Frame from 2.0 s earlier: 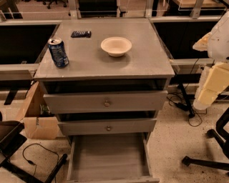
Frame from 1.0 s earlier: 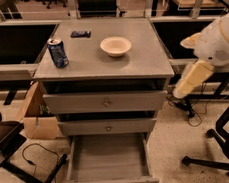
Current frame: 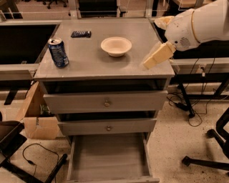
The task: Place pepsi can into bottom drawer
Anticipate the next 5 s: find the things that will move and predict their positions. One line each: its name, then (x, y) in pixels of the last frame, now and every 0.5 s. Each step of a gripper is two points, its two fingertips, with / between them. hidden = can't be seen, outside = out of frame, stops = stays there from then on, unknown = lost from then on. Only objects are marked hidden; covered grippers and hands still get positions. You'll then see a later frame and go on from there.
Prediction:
robot gripper with yellow fingers: (142, 68)/(155, 21) (129, 66)/(141, 24) (107, 68)/(118, 33) (94, 68)/(106, 35) (89, 66)/(100, 34) (75, 63)/(88, 32) (62, 59)/(78, 31) (53, 59)/(71, 32) (49, 58)/(66, 33) (47, 52)/(61, 36) (47, 49)/(60, 36)

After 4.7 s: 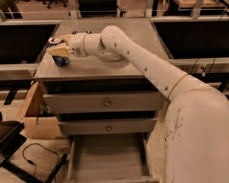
blue pepsi can: (59, 51) (59, 50) (60, 49) (65, 41) (70, 33) (72, 64) (96, 102) (107, 111) (109, 117) (113, 131) (116, 140)
robot gripper with yellow fingers: (47, 50)/(59, 37) (47, 49)/(60, 36) (48, 47)/(60, 34) (50, 39)/(65, 24) (52, 30)/(71, 14) (53, 64)/(72, 43) (80, 104)/(95, 85) (94, 113)/(108, 96) (97, 119)/(109, 102) (103, 135)/(114, 117) (107, 145)/(116, 128)

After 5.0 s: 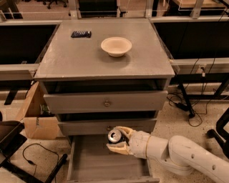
blue pepsi can: (116, 140) (117, 144) (116, 148) (115, 152) (113, 156) (110, 155) (106, 157) (107, 159) (107, 159) (115, 164) (124, 168)
robot gripper with yellow fingers: (107, 145)/(116, 128) (108, 149)/(117, 132) (108, 153)/(116, 137) (107, 157)/(114, 142) (106, 162)/(112, 148) (104, 161)/(109, 148) (100, 163)/(104, 150) (100, 166)/(104, 153) (100, 165)/(104, 152) (101, 171)/(107, 148) (102, 176)/(109, 144)

